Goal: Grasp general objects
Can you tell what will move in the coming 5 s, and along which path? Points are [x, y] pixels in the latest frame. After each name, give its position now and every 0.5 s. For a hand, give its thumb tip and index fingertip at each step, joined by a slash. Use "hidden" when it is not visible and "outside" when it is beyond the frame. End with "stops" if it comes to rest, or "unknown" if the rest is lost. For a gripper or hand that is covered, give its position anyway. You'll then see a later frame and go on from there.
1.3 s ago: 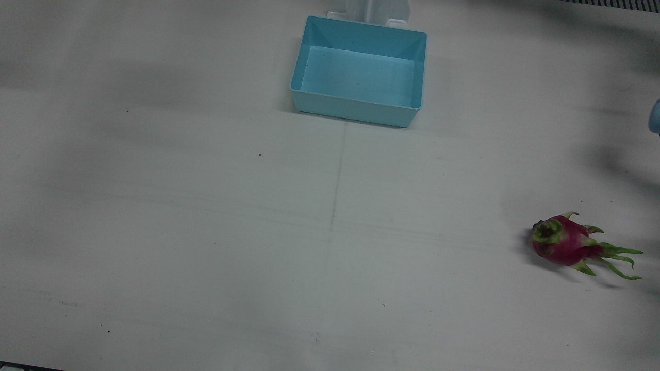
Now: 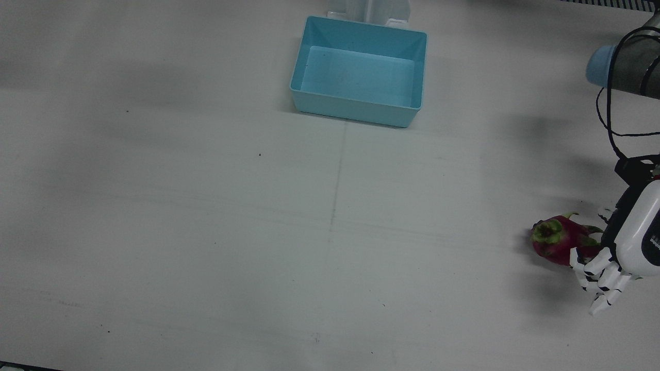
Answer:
pink dragon fruit: [566, 242] [566, 242] [564, 241] [562, 239] [561, 238] [558, 234] [551, 222] [510, 176] [458, 118] [409, 66] [373, 27]
five-fingered robot hand: [600, 212]/[573, 249] [571, 216]/[556, 245] [566, 216]/[545, 243] [561, 216]/[535, 241] [557, 216]/[528, 237] [554, 213]/[529, 226] [550, 200]/[525, 214] [515, 155]/[486, 162] [468, 97]/[435, 96] [420, 48]/[382, 45] [382, 11]/[341, 7]

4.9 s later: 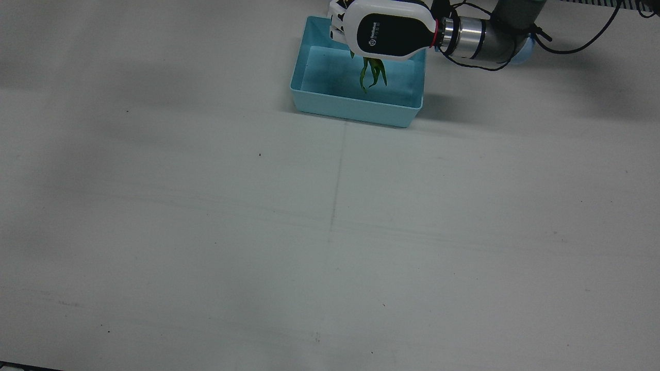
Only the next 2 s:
pink dragon fruit: [373, 28] [371, 26] [347, 38] [345, 48] [360, 53]
five-fingered robot hand: [384, 12]/[343, 8] [379, 9]/[335, 4] [373, 4]/[322, 1] [424, 69]/[383, 73] [502, 168]/[478, 179]

